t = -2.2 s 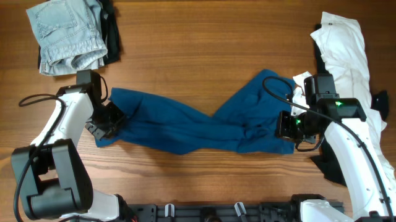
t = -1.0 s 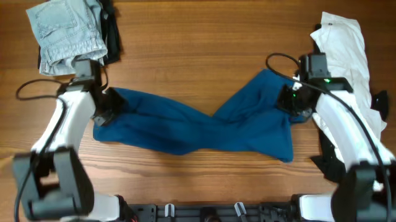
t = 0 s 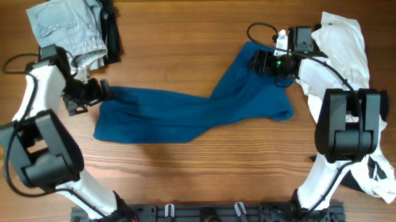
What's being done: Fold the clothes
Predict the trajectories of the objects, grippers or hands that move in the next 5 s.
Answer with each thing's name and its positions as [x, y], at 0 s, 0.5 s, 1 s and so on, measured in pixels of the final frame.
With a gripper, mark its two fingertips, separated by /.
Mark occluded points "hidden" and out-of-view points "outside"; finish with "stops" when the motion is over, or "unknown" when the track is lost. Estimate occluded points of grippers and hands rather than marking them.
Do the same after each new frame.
blue shirt: [203, 108] [201, 105] [195, 96] [213, 92] [231, 87] [230, 85] [232, 84] [236, 83] [211, 89] [218, 87] [245, 90]
robot's left gripper: [90, 109]/[115, 99] [116, 112]/[130, 110] [100, 92]/[100, 92] [166, 61]/[166, 61] [214, 73]/[240, 83] [129, 55]/[162, 56] [117, 57]/[151, 56] [69, 63]/[103, 53] [73, 70]/[105, 61] [145, 69]/[171, 66] [219, 85]/[235, 81]
robot's right gripper: [250, 64]/[272, 69] [254, 62]/[272, 69] [255, 69]/[270, 76] [254, 72]/[269, 79] [258, 73]/[273, 81] [272, 85]/[286, 89] [283, 79]/[284, 79] [244, 55]/[244, 55] [176, 88]/[195, 79] [254, 39]/[282, 40] [262, 42]/[290, 45]

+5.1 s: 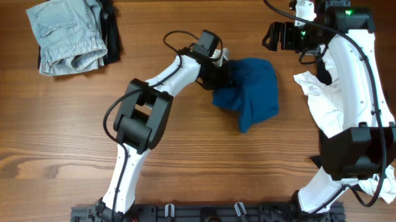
blue shirt: [250, 91] [205, 56] [128, 15] [70, 10] [67, 16] [65, 17] stops
robot's left gripper: [232, 86]/[236, 85] [182, 37]/[183, 36] outside [67, 26]/[66, 10] [11, 2]/outside [51, 22]/[77, 14] outside [38, 10]/outside stops
robot's right gripper: [264, 43]/[292, 45] [274, 40]/[303, 44] [273, 42]/[302, 47] [273, 44]/[302, 50] [274, 40]/[302, 46] [271, 50]/[300, 57] [286, 25]/[320, 28] [338, 47]/[392, 43] [290, 94]/[329, 86] [275, 117]/[307, 111] [275, 117]/[307, 111]

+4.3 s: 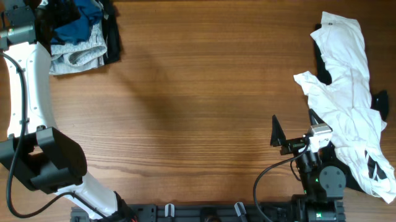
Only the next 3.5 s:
robot's left gripper: [39, 12]/[72, 1] [39, 12]/[72, 1] [52, 34]/[84, 24] [79, 110]/[112, 103] [91, 121]/[124, 118] stops

